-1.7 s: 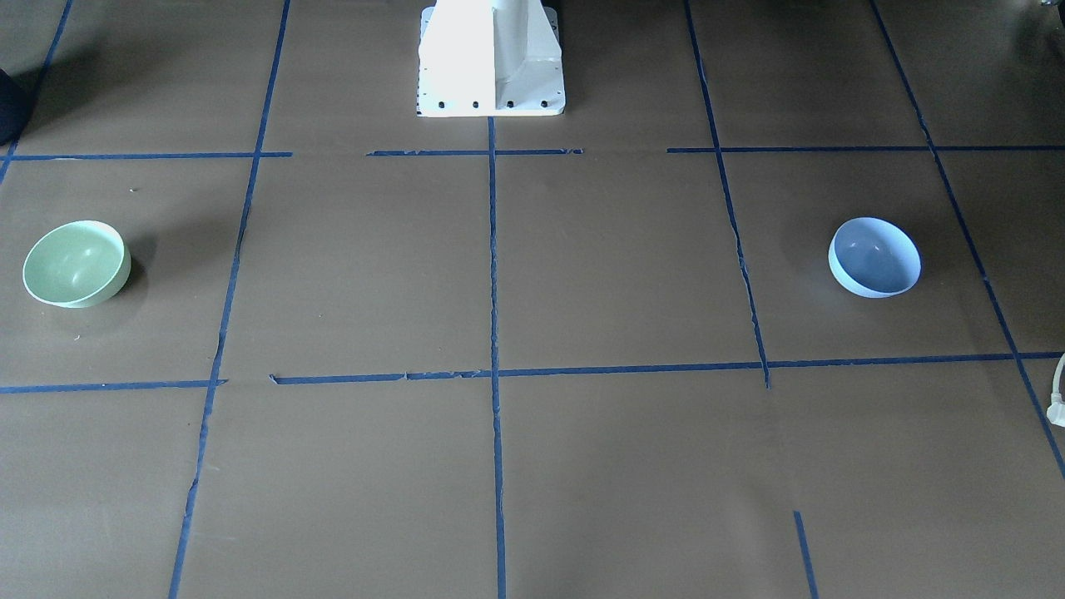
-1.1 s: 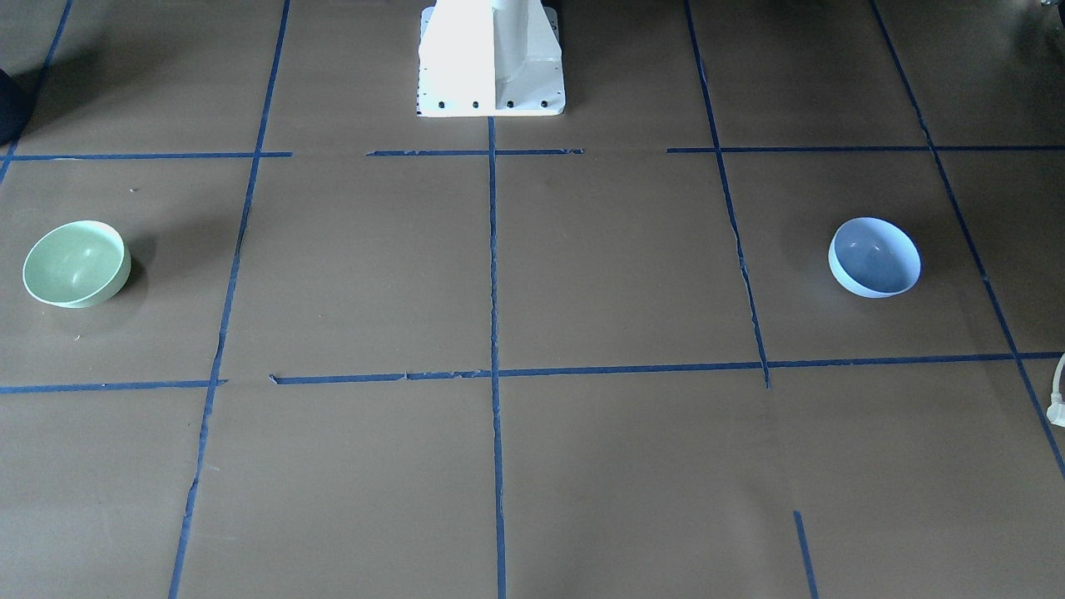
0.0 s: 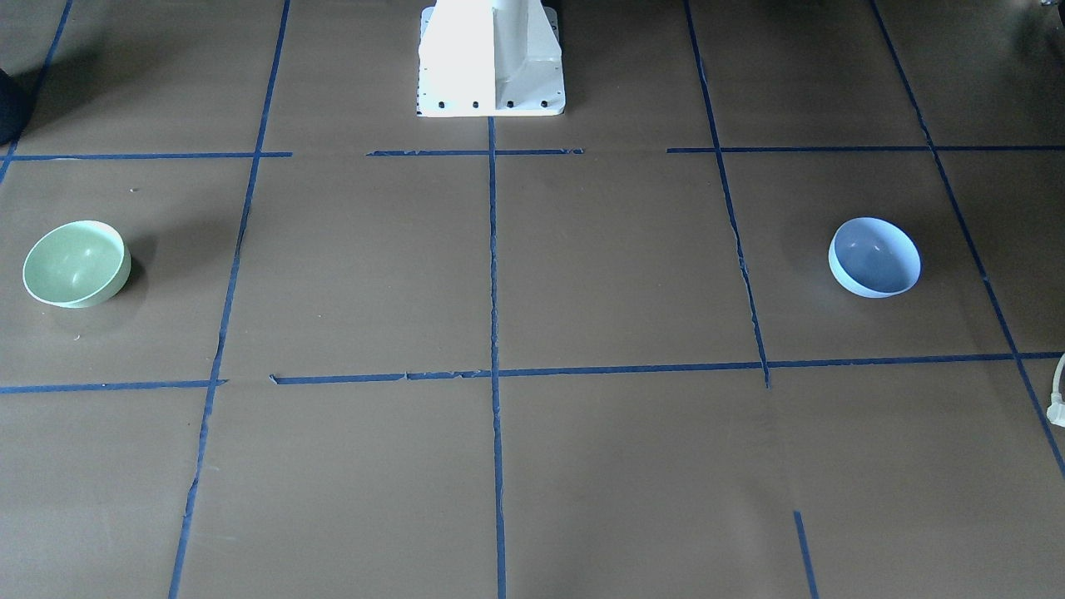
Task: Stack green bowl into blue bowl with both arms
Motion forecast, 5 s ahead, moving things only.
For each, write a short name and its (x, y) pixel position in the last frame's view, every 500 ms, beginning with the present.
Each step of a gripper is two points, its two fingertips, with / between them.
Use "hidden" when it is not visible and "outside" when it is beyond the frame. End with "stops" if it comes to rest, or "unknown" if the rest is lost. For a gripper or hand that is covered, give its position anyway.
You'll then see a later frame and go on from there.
blue bowl: (874, 258) (874, 258) (874, 258) (874, 258) (871, 257) (866, 256) (856, 250) (819, 236) (694, 248) (570, 260) (511, 266)
robot's left gripper: outside outside (1063, 254)/(1000, 245) (982, 260)/(928, 256) (946, 272)/(897, 270) (921, 274)/(896, 273) (881, 256)/(879, 256) (831, 249)/(829, 249) (671, 269)/(669, 269) (578, 258)/(576, 259) (537, 268)/(534, 268)

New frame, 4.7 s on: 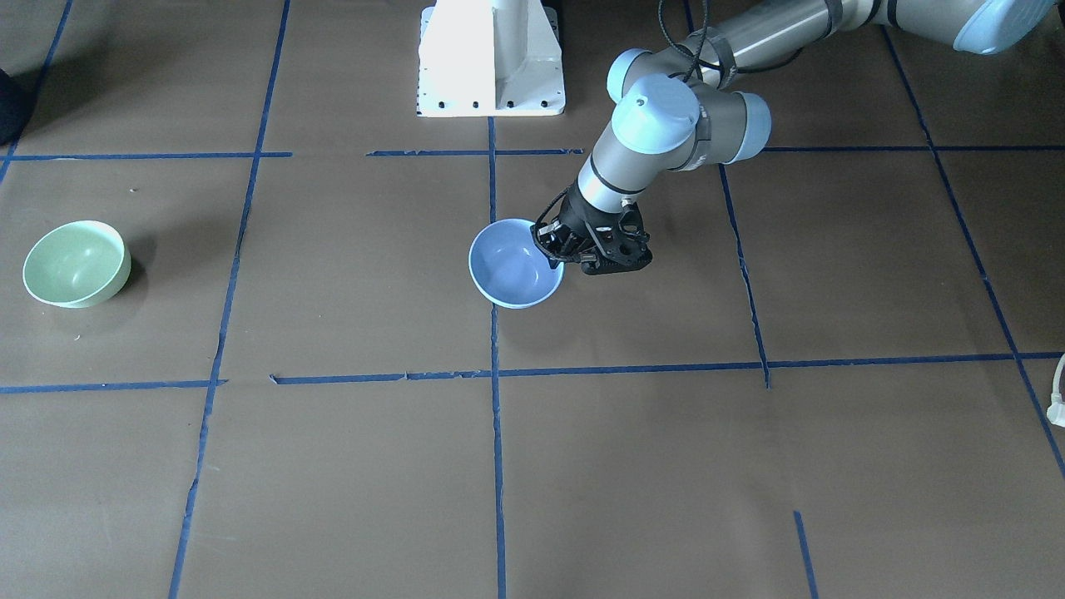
blue bowl: (516, 265) (507, 266) (497, 268) stops
green bowl: (77, 265) (77, 265) (77, 265) (77, 265) (77, 265) (77, 265) (77, 265) (77, 264) (83, 264) (89, 263) (256, 270)
robot's left gripper: (555, 264)/(552, 264) (532, 268)/(529, 268) (540, 264)/(515, 266) (603, 257)/(549, 263) (694, 190)/(635, 192) (760, 160)/(700, 162) (766, 158)/(707, 161) (764, 158)/(704, 161) (762, 159)/(702, 161) (764, 165)/(704, 166) (807, 185)/(741, 179)
robot's right gripper: outside outside outside outside outside outside (59, 248)/(10, 250) (80, 251)/(35, 252) (71, 254)/(60, 255) (99, 276)/(97, 276) (251, 297)/(249, 297)

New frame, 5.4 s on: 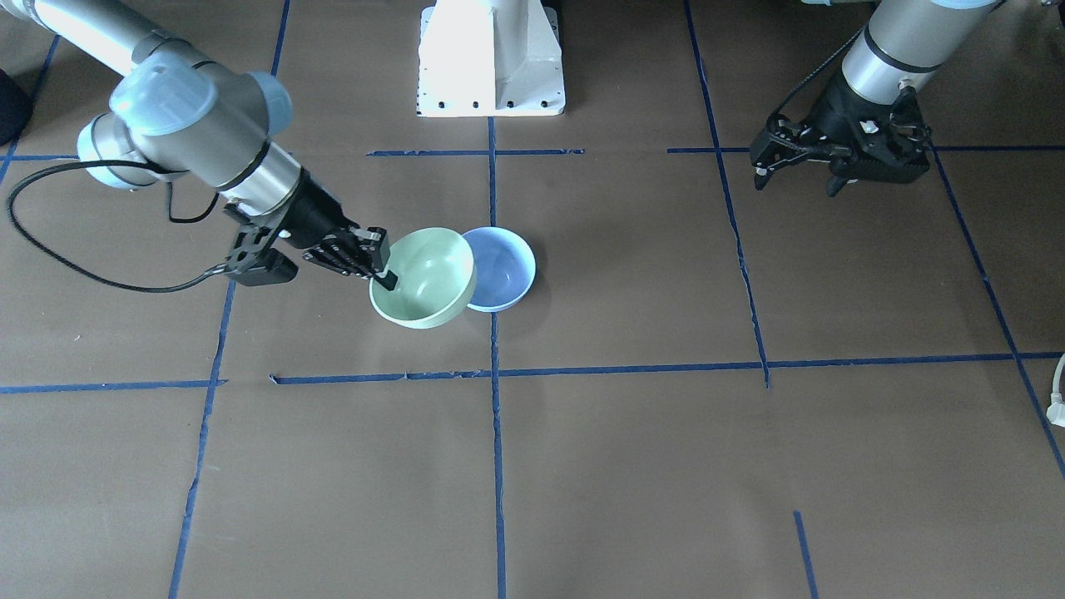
green bowl: (423, 278) (461, 260) (480, 256) (485, 262) stops
robot's left gripper: (824, 192)/(758, 185) (879, 200)/(812, 202) (918, 203)/(849, 205) (929, 202)/(860, 205) (993, 202)/(921, 202) outside/(1029, 209) outside outside stops
robot's right gripper: (390, 280)/(388, 280) (441, 253)/(438, 254) (450, 247)/(444, 248) (450, 239)/(406, 242) (378, 253)/(319, 256) (170, 289)/(96, 303) outside outside outside outside outside

